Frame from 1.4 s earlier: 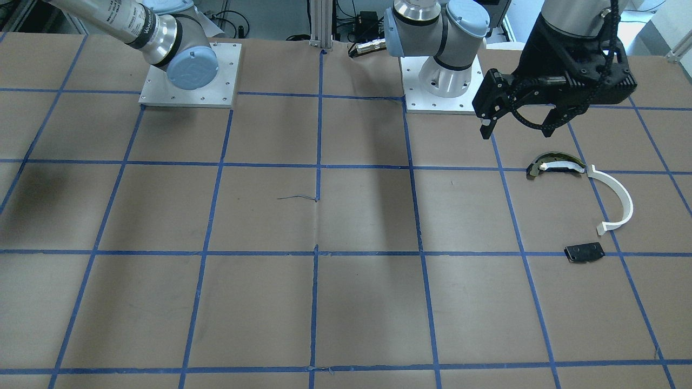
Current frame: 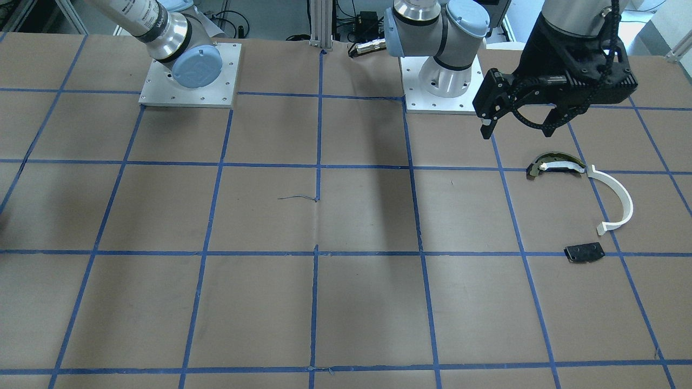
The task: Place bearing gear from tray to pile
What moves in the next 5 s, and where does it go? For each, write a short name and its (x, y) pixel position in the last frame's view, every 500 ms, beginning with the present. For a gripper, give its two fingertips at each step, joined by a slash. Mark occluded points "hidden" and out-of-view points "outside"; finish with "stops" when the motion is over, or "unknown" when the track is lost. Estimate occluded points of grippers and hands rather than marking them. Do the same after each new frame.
small black bearing gear: hidden hidden hidden hidden hidden (312, 242) (320, 233) (323, 229) hidden hidden hidden
robot's left gripper: (541, 139)/(485, 141) (546, 153)/(488, 155) (526, 140)/(472, 141) (517, 133)/(466, 133) (513, 143)/(464, 143) (508, 159)/(460, 160) (496, 181)/(450, 182) (429, 209)/(384, 208) (366, 231)/(326, 226) (349, 239)/(311, 233) (345, 235)/(308, 228)
robot's right gripper: outside outside (160, 195)/(146, 195) (285, 205)/(273, 203) (314, 213)/(302, 211) (322, 222)/(292, 217) (233, 233)/(191, 232) (53, 228)/(8, 229) outside outside outside

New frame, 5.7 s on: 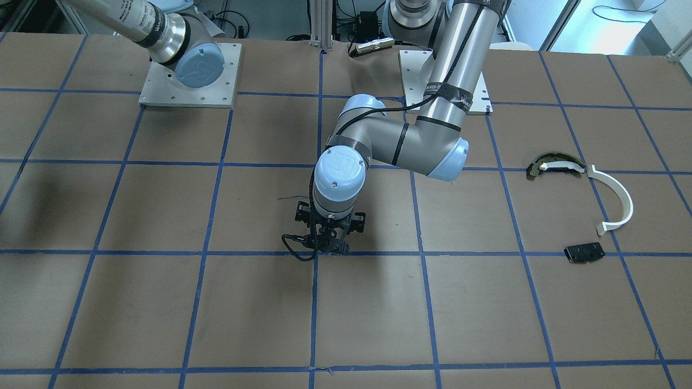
small black bearing gear: hidden hidden hidden hidden hidden hidden hidden hidden (374, 249) (391, 252) (398, 254)
robot's left gripper: (347, 231)/(310, 224) (344, 232)/(312, 227) (339, 231)/(317, 227) (334, 229)/(322, 227) (395, 238)/(382, 237) (526, 232)/(513, 231) (595, 202)/(585, 201) (599, 199)/(590, 199) (588, 209)/(580, 208) (584, 211)/(575, 211) (595, 212)/(575, 212)
robot's right gripper: outside outside outside outside (94, 175)/(81, 174) (252, 195)/(241, 192) (323, 210)/(312, 207) (330, 212)/(306, 206) (301, 215)/(257, 205) (215, 172)/(162, 165) (205, 151)/(148, 149)

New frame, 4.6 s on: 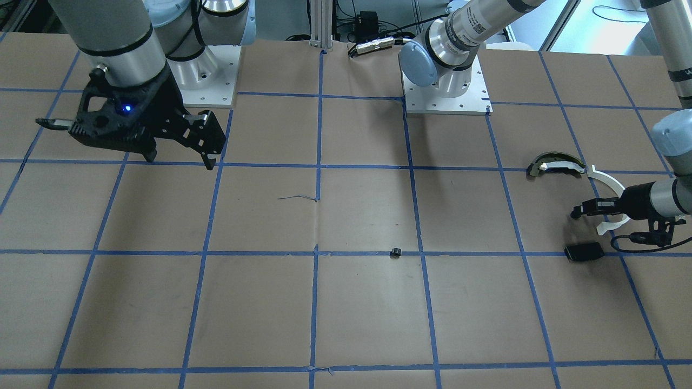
robot's left gripper: (585, 211)/(574, 211) (600, 214)/(576, 214) (585, 237)/(547, 234) (508, 254)/(467, 255) (464, 247)/(433, 267) (438, 243)/(412, 267) (416, 245)/(391, 270) (412, 244)/(387, 267) (412, 248)/(391, 268) (411, 245)/(391, 265) (409, 243)/(392, 259)
robot's right gripper: (208, 162)/(152, 156) (206, 151)/(149, 149) (208, 149)/(151, 148) (209, 148)/(151, 148) (207, 146)/(150, 147) (208, 144)/(151, 146) stops

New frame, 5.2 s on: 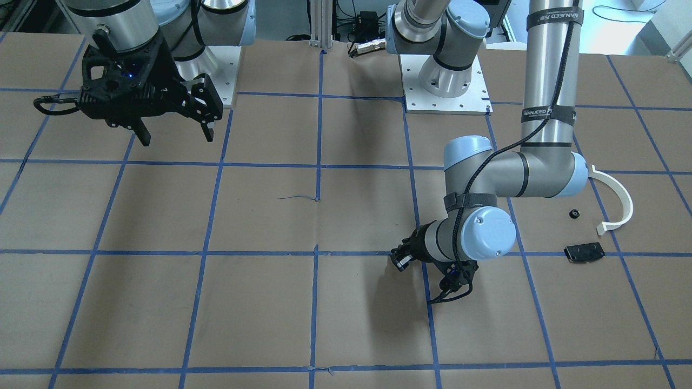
small black bearing gear: (397, 255) (404, 260) (469, 235) (539, 209) (558, 210) (574, 212) (564, 220) (558, 225) stops
robot's left gripper: (405, 243)/(394, 253) (408, 248)/(404, 251) (470, 239)/(466, 243) (538, 203)/(533, 205) (578, 195)/(573, 197) (579, 207)/(575, 209) (573, 211)/(569, 213) (580, 205)/(560, 215) (615, 210)/(582, 225) (614, 213)/(576, 228) (561, 185)/(511, 192)

